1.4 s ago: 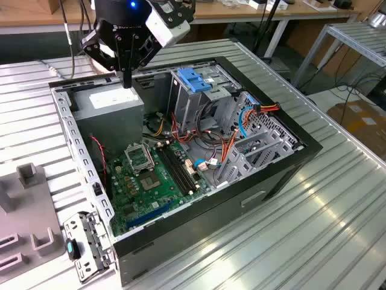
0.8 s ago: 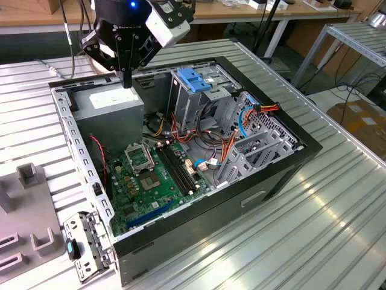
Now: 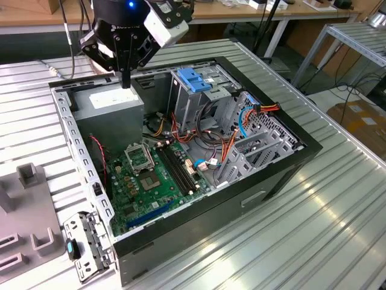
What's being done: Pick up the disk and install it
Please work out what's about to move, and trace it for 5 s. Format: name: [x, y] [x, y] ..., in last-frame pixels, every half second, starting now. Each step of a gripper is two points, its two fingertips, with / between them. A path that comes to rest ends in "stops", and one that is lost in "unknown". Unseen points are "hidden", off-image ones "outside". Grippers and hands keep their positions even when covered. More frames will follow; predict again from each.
gripper: [127, 88]/[127, 88] [126, 88]/[126, 88] [125, 88]/[124, 88] [123, 88]/[123, 88] [122, 89]/[122, 89] [121, 89]/[120, 89] [119, 89]/[119, 89] [118, 90]/[118, 90] [117, 90]/[116, 90] [115, 90]/[115, 90] [114, 91]/[113, 91]

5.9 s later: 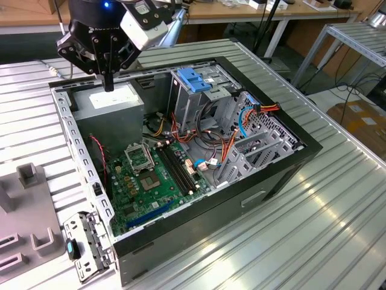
gripper: [111, 91]/[110, 91] [109, 91]/[109, 92] [108, 92]/[108, 92] [106, 92]/[105, 92] [103, 93]/[103, 93] [101, 93]/[100, 93] [98, 94]/[98, 94] [96, 94]/[96, 94] [94, 95]/[93, 95] [91, 96]/[90, 96] [88, 96]/[88, 96]

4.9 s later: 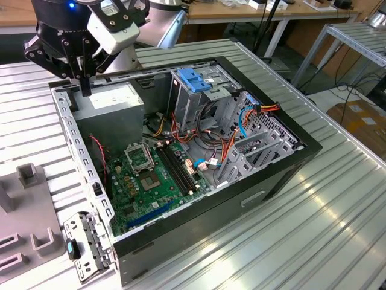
gripper: [89, 96]/[88, 96] [87, 96]/[86, 96] [84, 97]/[84, 97] [81, 97]/[81, 98] [79, 98]/[79, 98] [77, 98]/[76, 99] [74, 99]/[74, 99] [72, 100]/[71, 100] [69, 100]/[69, 100] [66, 101]/[66, 101] [63, 101]/[63, 101]

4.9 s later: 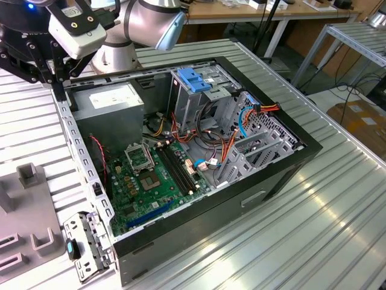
gripper: [64, 101]/[63, 101] [61, 102]/[61, 102] [59, 102]/[58, 103] [56, 103]/[55, 103] [53, 104]/[52, 104] [50, 104]/[50, 104] [48, 105]/[48, 105] [45, 105]/[45, 105] [41, 106]/[41, 106] [38, 107]/[38, 107] [35, 108]/[35, 108]

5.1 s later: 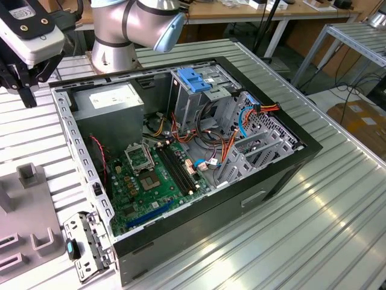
gripper: [34, 108]/[34, 108] [31, 109]/[30, 109] [26, 109]/[26, 110] [22, 110]/[22, 111] [16, 112]/[16, 112] [13, 112]/[12, 113] [8, 114]/[8, 114] [5, 114]/[4, 114] outside outside outside

